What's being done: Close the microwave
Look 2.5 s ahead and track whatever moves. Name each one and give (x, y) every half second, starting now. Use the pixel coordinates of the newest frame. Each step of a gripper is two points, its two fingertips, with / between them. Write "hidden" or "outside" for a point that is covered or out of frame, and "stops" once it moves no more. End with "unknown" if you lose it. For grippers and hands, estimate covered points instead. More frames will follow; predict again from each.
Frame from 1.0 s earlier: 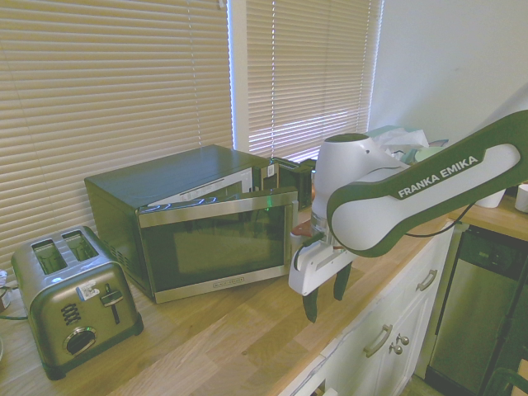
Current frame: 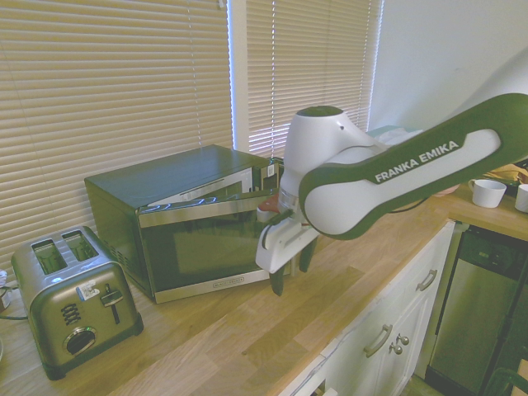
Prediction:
microwave door: (220, 246) (218, 244) (216, 243) (207, 235) (203, 231) (201, 230)
robot gripper: (279, 295)/(304, 271) (256, 266)/(283, 245) (233, 238)/(262, 219) (215, 229)/(241, 212) (210, 229)/(237, 212) (216, 230)/(245, 214)

